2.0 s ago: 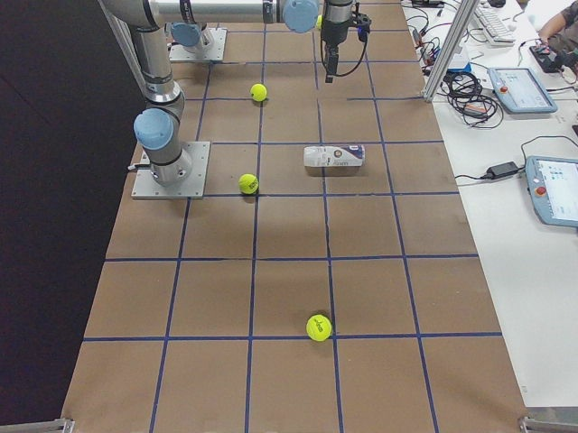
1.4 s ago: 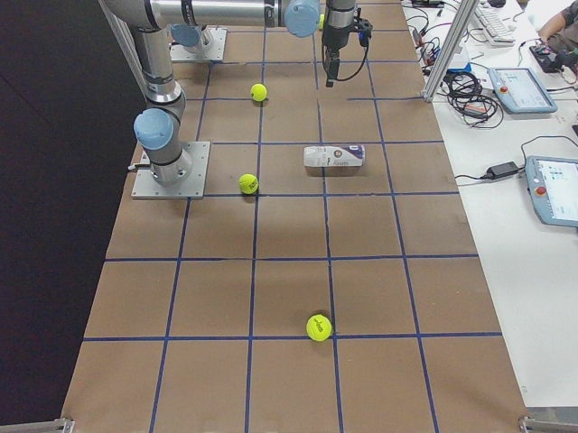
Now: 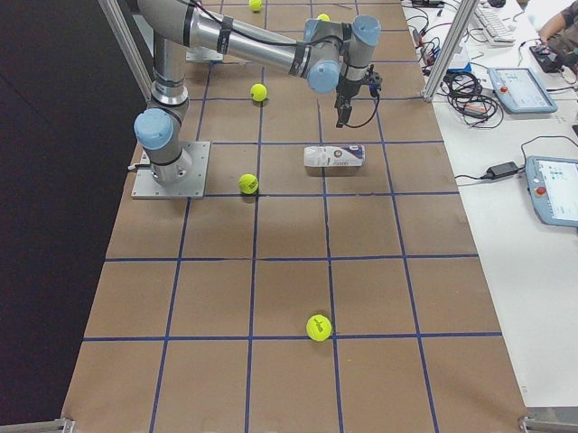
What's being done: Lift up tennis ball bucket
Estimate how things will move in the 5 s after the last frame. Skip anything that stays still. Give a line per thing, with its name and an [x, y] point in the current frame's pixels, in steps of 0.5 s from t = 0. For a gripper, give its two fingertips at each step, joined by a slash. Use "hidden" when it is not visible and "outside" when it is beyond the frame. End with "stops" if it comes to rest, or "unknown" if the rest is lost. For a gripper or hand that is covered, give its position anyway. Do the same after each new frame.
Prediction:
white tennis ball can: [334, 156] [334, 156] [334, 156] [333, 156] [337, 135] [340, 111] [344, 88] stops
robot's right gripper: [337, 104]/[339, 123] [336, 129]/[339, 147] [337, 144]/[339, 162] [337, 148]/[339, 165] [339, 148]/[341, 157] [343, 106]/[350, 114] [344, 80]/[355, 84] [341, 81]/[354, 83] [339, 83]/[353, 85] [336, 84]/[355, 86] [341, 79]/[361, 81]

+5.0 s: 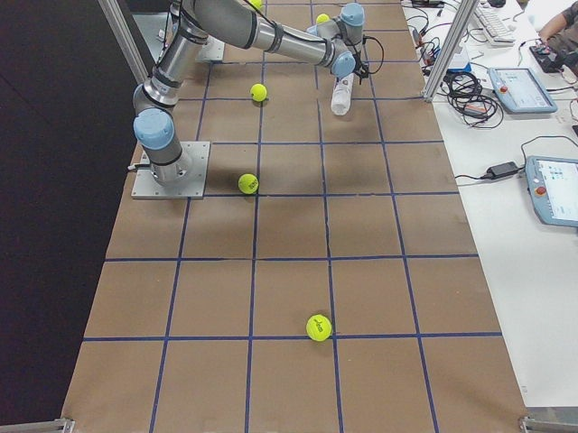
white tennis ball can: [343, 92] [344, 92] [344, 91] [344, 91] [344, 91] [343, 93] [346, 87] [351, 75] [355, 64] [353, 59] [351, 55]
robot's left gripper: outside outside/[330, 0] [337, 30]/[341, 31] [341, 56]/[346, 54] [341, 70]/[345, 68] [341, 75]/[344, 72] [341, 76]/[344, 73] [345, 62]/[346, 62] [352, 39]/[353, 39] [352, 27]/[352, 28] [348, 37]/[347, 38]
robot's right gripper: [340, 79]/[361, 82] [354, 69]/[373, 78] [349, 65]/[360, 82] [335, 70]/[340, 89] [330, 74]/[330, 92] [330, 74]/[329, 93] [331, 74]/[330, 92] stops

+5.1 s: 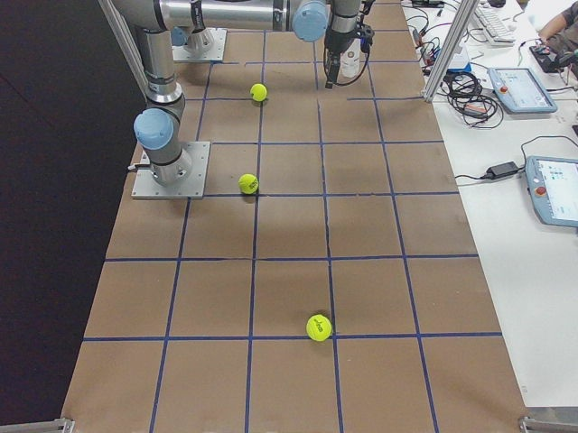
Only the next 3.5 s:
robot's left gripper: [347, 38]/[347, 39] [347, 38]/[344, 43] [344, 11]/[337, 25] outside/[326, 1] outside stops

